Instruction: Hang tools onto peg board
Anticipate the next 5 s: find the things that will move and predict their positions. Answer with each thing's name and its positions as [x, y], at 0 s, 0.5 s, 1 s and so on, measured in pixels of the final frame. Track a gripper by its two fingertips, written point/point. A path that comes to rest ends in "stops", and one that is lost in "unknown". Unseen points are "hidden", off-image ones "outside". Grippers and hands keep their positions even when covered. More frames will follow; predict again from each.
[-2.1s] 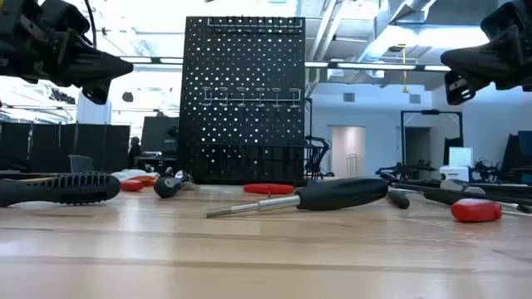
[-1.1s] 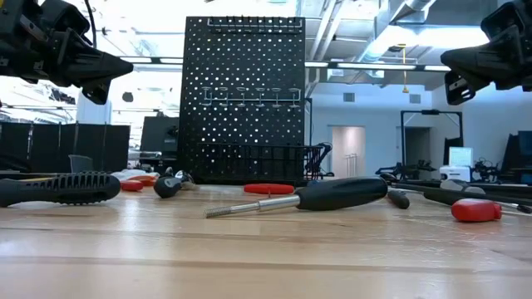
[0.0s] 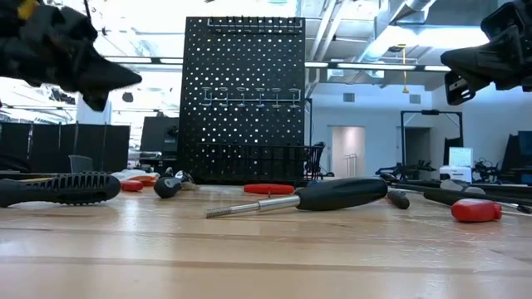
black-handled ratchet wrench: [173, 184] [173, 184] [173, 184] [190, 175] [219, 158] [247, 142] [256, 146] [251, 174] stops
robot's left gripper: [138, 79]/[138, 78] [149, 139]/[158, 129] [174, 178]/[190, 175] [155, 185]/[160, 184] [216, 121]/[216, 121] [255, 123]/[255, 124] [259, 133]/[259, 136] [259, 130]/[257, 139] [256, 88]/[257, 93] [241, 112]/[242, 111] [239, 123]/[241, 119]

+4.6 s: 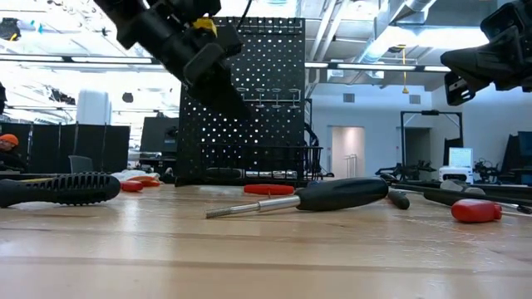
black driver with threaded steel shaft: [301, 198] [301, 198] [301, 198] [301, 198] [301, 198] [301, 198] [300, 198] [299, 198] [287, 199] [258, 201] [229, 203]
black-handled pliers: [413, 195] [413, 195] [413, 195] [413, 195] [413, 195] [413, 195] [405, 195] [391, 193] [373, 193] [348, 193] [324, 193]
red-handled screwdriver: [258, 190] [258, 190] [258, 190] [258, 190] [258, 190] [258, 190] [258, 190] [258, 190] [254, 190] [244, 191] [235, 191]
robot's left gripper: [245, 114]/[246, 113] [239, 123]/[241, 119] [233, 131]/[237, 128] [229, 132]/[231, 128] [248, 101]/[256, 93] [303, 86]/[314, 79] [372, 161]/[396, 167] [360, 194]/[376, 200] [326, 187]/[326, 187] [278, 182]/[278, 182] [275, 152]/[275, 152]

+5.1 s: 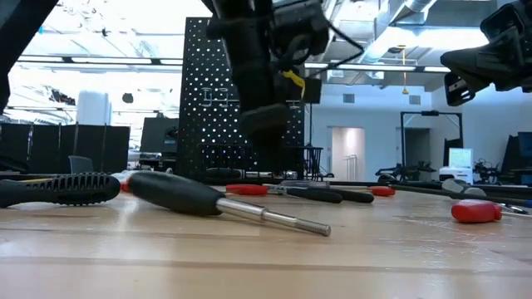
black driver with threaded steel shaft: [223, 203] [180, 206] [137, 208] [159, 207] [183, 206] [210, 204] [209, 204] [184, 206] [149, 208] [149, 208] [185, 205]
black-handled pliers: [319, 194] [318, 194] [317, 194] [289, 194] [263, 195] [249, 194] [249, 194] [251, 194] [240, 191] [258, 157] [262, 134]
red-handled screwdriver: [233, 191] [233, 191] [233, 191] [232, 191] [231, 191] [229, 190] [228, 189] [223, 190] hidden [221, 190] [221, 190]
robot's left gripper: [272, 163]/[272, 164] [275, 178]/[272, 183] [311, 146]/[310, 150] [333, 184]/[333, 187] [262, 182]/[262, 182] [238, 166]/[242, 168] [229, 186]/[262, 191] [226, 199]/[249, 204] [217, 204]/[235, 206] [243, 158]/[258, 151] [247, 123]/[249, 129]

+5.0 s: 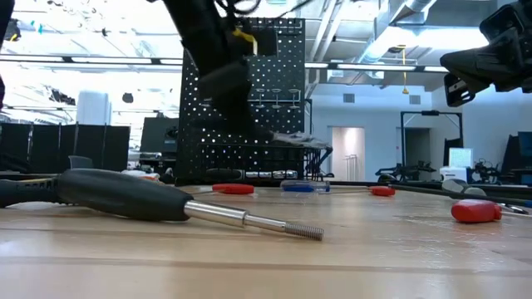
black driver with threaded steel shaft: [185, 205] [205, 203] stops
black-handled pliers: [262, 134] [262, 124] [256, 131] [254, 162] [254, 169] stops
robot's left gripper: [247, 123]/[249, 129] [252, 112]/[249, 121] [245, 120]/[242, 129] [244, 115]/[241, 128] [230, 110]/[233, 120] [232, 140]/[241, 140] [240, 127]/[248, 126] [235, 127]/[239, 127] [229, 136]/[233, 135] [228, 129]/[234, 132] [216, 137]/[224, 139]
robot's right gripper: [443, 63]/[441, 65] [443, 63]/[441, 65] [443, 63]/[441, 65] [443, 64]/[441, 65] [443, 64]/[441, 65] [443, 64]/[441, 65] [443, 63]/[441, 65] [445, 17]/[443, 19] outside [387, 45]/[386, 47] [416, 112]/[425, 121]

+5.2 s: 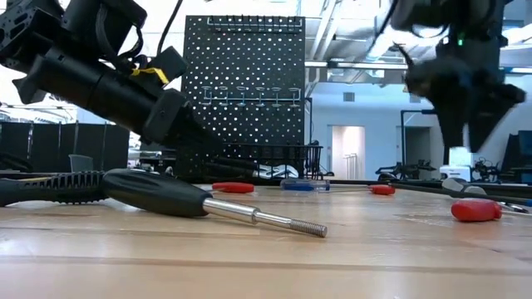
black and grey screwdriver: [480, 195] [480, 195] [453, 193] hidden hidden hidden hidden hidden [287, 11] [289, 15] [289, 18]
robot's left gripper: [212, 142]/[220, 145] [211, 131]/[219, 132] [209, 129]/[216, 129] [209, 124]/[215, 121] stops
robot's right gripper: [448, 142]/[469, 147] [454, 185]/[480, 179] [437, 200]/[452, 199] [383, 174]/[390, 176] [297, 8]/[301, 13] outside outside [278, 4]/[284, 7] [279, 6]/[286, 10] outside/[290, 4] outside

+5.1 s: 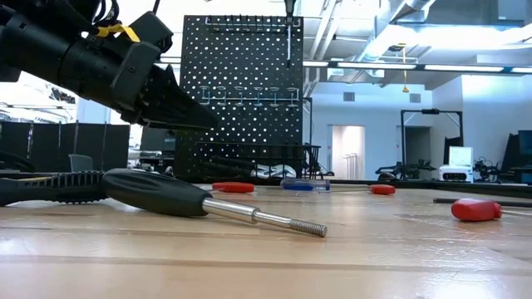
clear blue-handled screwdriver: [320, 186] [320, 186] [320, 186] [320, 186] [320, 186] [320, 186] [320, 186] [320, 186] [321, 181] [299, 113] [263, 23]
small red-handled screwdriver: [364, 191] [364, 191] [364, 191] [364, 191] [364, 191] [364, 191] [364, 191] [365, 191] [374, 191] [384, 192] [384, 192]
robot's left gripper: [208, 124]/[213, 121] [211, 121]/[217, 119] [209, 124]/[215, 123] [208, 123]/[214, 122] [210, 120]/[215, 116] [209, 117]/[214, 113] [209, 118]/[214, 113] [209, 118]/[213, 114] [209, 118]/[214, 114] stops
robot's right gripper: outside outside outside outside [436, 38]/[436, 41] [409, 125]/[410, 135] [355, 156]/[359, 156] [350, 195]/[351, 193] [360, 195]/[360, 195] [322, 156]/[322, 157] [271, 11]/[271, 11]

